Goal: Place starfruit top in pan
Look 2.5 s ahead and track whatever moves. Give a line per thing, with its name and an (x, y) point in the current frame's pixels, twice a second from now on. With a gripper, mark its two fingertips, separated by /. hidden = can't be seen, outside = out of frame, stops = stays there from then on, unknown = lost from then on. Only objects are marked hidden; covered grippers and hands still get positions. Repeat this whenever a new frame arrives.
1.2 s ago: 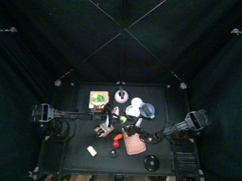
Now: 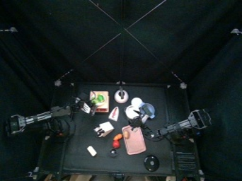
robot's left gripper: (93, 101)/(97, 105) (94, 100)/(98, 104) (94, 100)/(98, 104) (94, 98)/(99, 103) (94, 97)/(99, 102) (92, 96)/(97, 101)

